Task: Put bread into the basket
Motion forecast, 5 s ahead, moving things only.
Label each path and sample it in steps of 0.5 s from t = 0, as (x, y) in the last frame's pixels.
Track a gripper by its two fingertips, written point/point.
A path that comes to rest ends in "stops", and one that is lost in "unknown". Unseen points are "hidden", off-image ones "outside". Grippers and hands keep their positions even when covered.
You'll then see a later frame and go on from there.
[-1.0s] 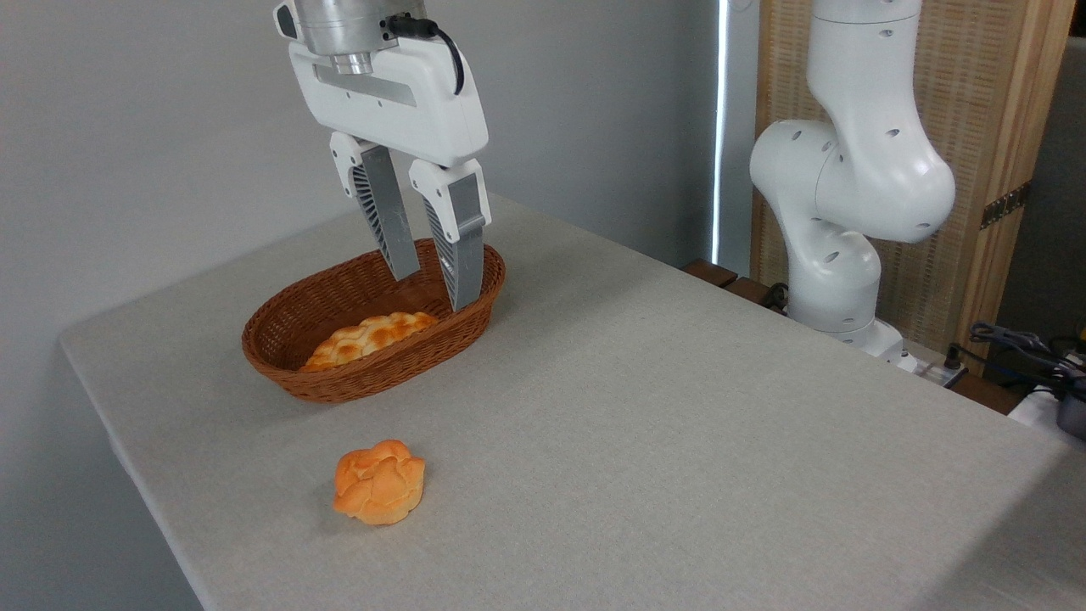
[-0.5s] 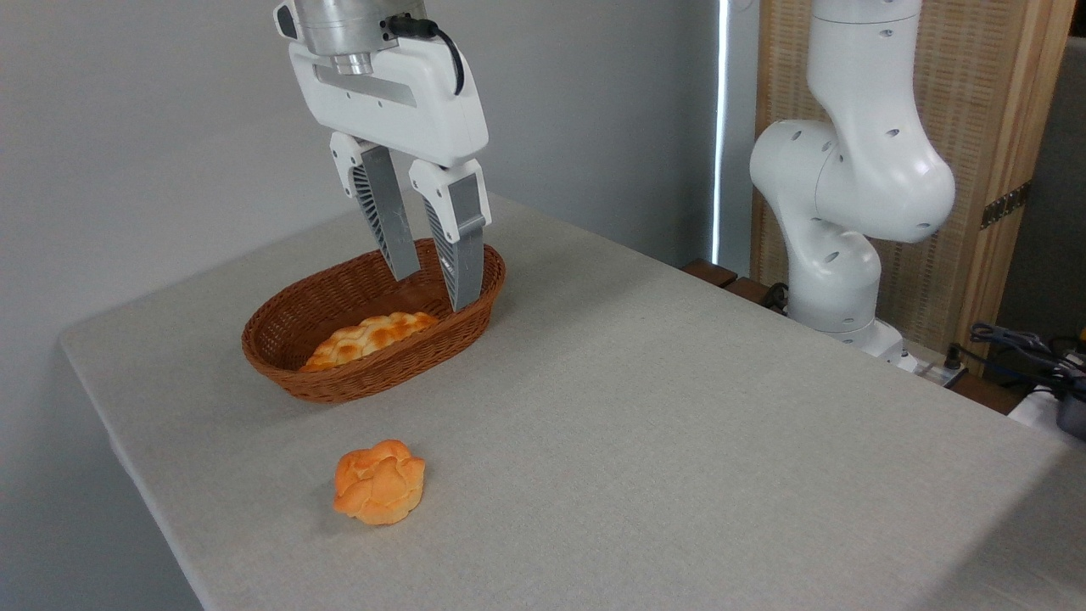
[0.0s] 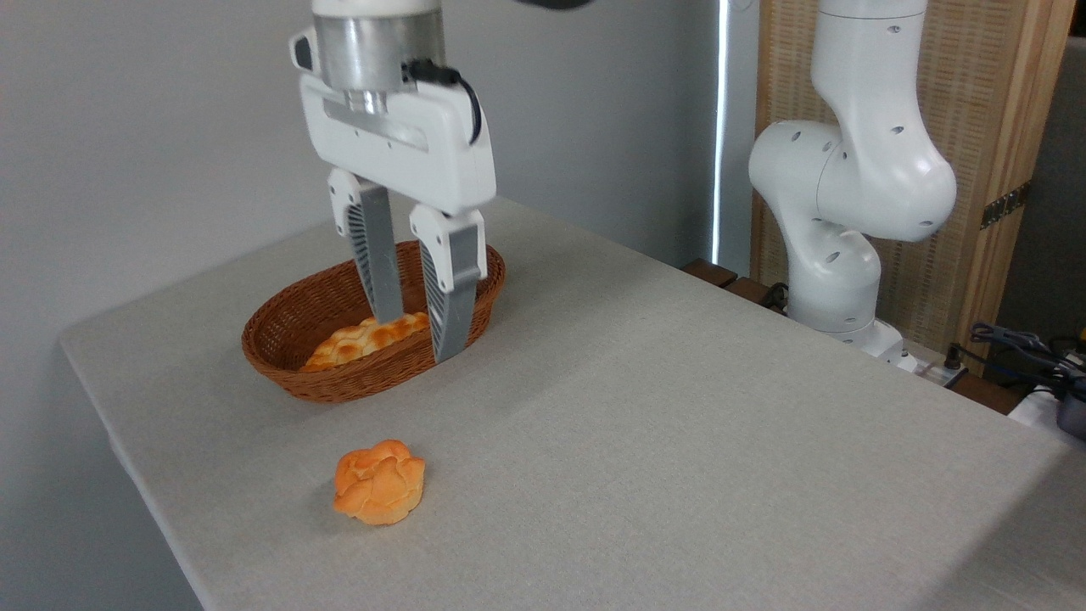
round orange bread roll: (378, 482) (378, 482) (378, 482) (378, 482) (377, 481) (374, 418) (362, 343) (346, 287) (347, 294) (348, 302) (353, 292)
white gripper with grey fingers: (389, 321)/(445, 360) (378, 399)/(423, 446) (372, 432)/(409, 479) (367, 458)/(398, 505) (367, 460)/(392, 499) (363, 397)/(387, 430) (351, 324)/(376, 352) (334, 272)/(360, 297) (330, 269)/(365, 301) (326, 266)/(370, 305) (370, 280)/(416, 307)

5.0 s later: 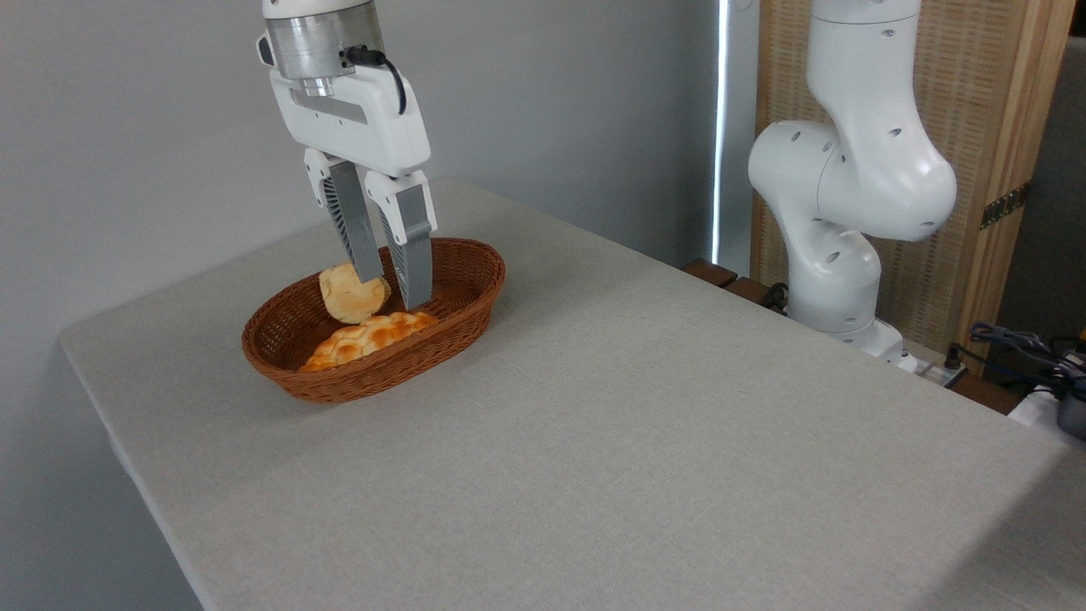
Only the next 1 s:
white gripper with grey fingers: (370, 280)/(416, 307) (394, 299)/(446, 329) (406, 299)/(465, 331)

